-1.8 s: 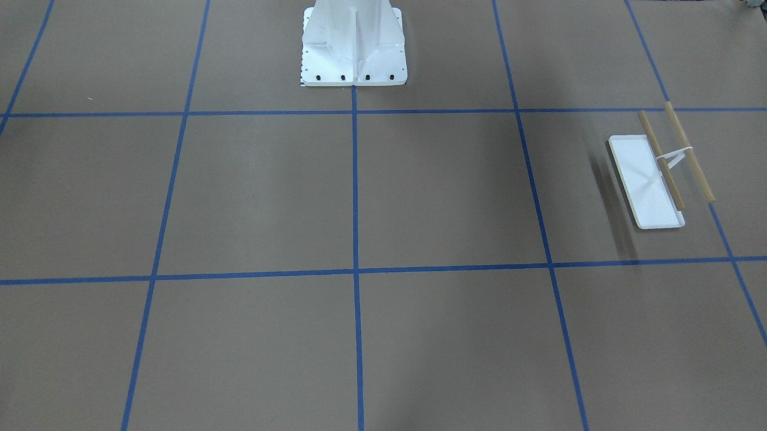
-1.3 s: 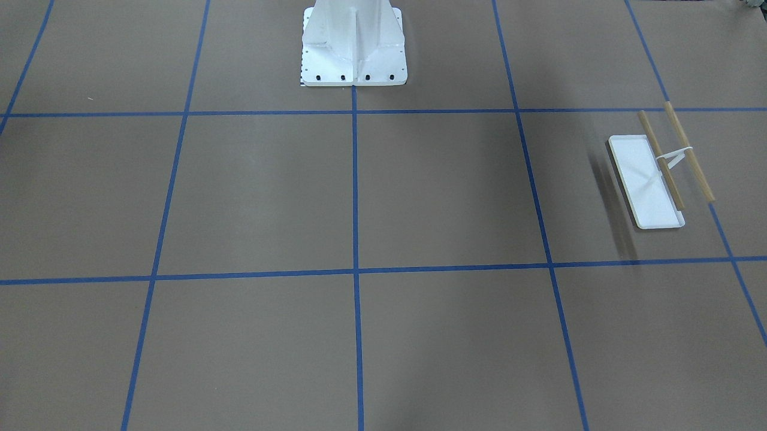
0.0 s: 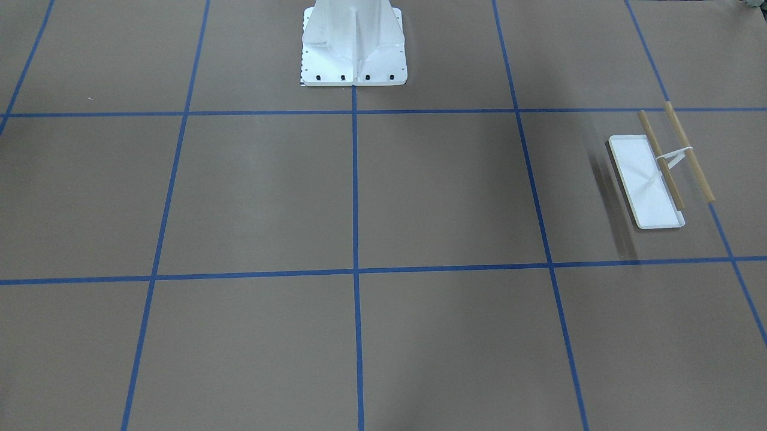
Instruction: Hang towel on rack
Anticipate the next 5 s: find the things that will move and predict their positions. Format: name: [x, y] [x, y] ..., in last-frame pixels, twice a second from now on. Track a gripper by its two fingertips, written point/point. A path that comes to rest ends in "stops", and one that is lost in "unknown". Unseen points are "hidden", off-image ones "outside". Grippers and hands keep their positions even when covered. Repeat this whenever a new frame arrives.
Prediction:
blue towel: hidden hidden hidden hidden hidden [147, 241] [209, 226] [285, 204] [344, 183] [404, 162] [400, 152]
robot's left gripper: outside outside outside outside outside [737, 163]/[710, 179] [638, 158]/[614, 180] [541, 135]/[523, 159] [479, 112]/[459, 138] [452, 100]/[431, 127] [454, 101]/[433, 128]
robot's right gripper: outside outside outside outside outside [70, 207]/[69, 206] [202, 179]/[202, 178] [304, 146]/[303, 146] [383, 111]/[382, 111] [424, 96]/[423, 96] [418, 87]/[417, 87]

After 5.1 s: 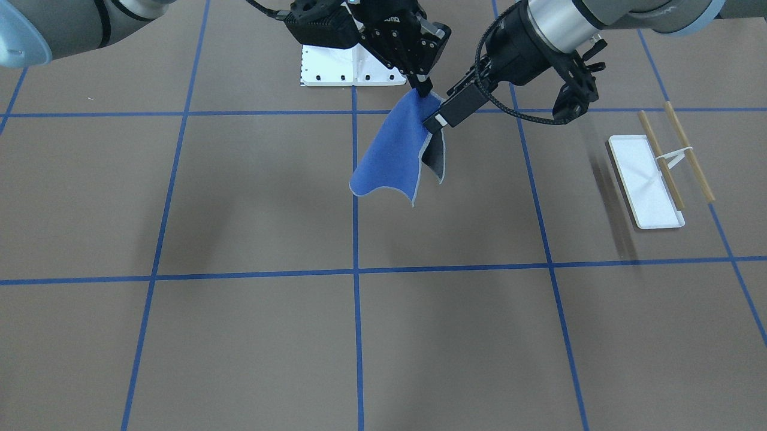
blue towel: [399, 151] [398, 135] [399, 124] [405, 126] [413, 127] [421, 128] [434, 129] [506, 136] [577, 143] [649, 149] [670, 156]
robot's left gripper: [456, 102]/[435, 128] [459, 102]/[439, 128] [453, 100]/[432, 126] [444, 96]/[423, 122] [439, 103]/[424, 124] [432, 117]/[431, 118] [447, 121]/[446, 122] [504, 128]/[503, 128] [599, 125]/[598, 125] [674, 134]/[673, 134] [719, 146]/[718, 146]
robot's right gripper: [414, 83]/[413, 83] [406, 64]/[405, 64] [416, 57]/[415, 57] [428, 60]/[426, 60] [429, 58]/[428, 58] [426, 58]/[425, 58] [405, 59]/[392, 59] [312, 62]/[270, 61] [228, 107]/[184, 103] [168, 136]/[119, 131] [155, 141]/[106, 135]

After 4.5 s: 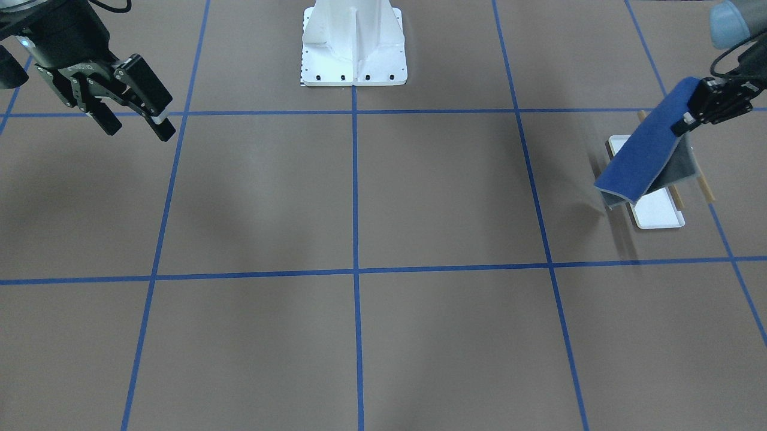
blue towel: [651, 150] [671, 156] [685, 159] [686, 158] [678, 162] [670, 167] stops
robot's left gripper: [676, 135]/[675, 134] [719, 146]/[719, 146] [726, 145]/[725, 145] [731, 148]/[731, 148] [744, 148]/[735, 148] outside outside outside outside outside outside
robot's right gripper: [167, 137]/[118, 131] [154, 141]/[106, 135] [141, 144]/[92, 137] [127, 150]/[77, 142] [115, 157]/[63, 149] [73, 171]/[15, 165] outside outside outside stops

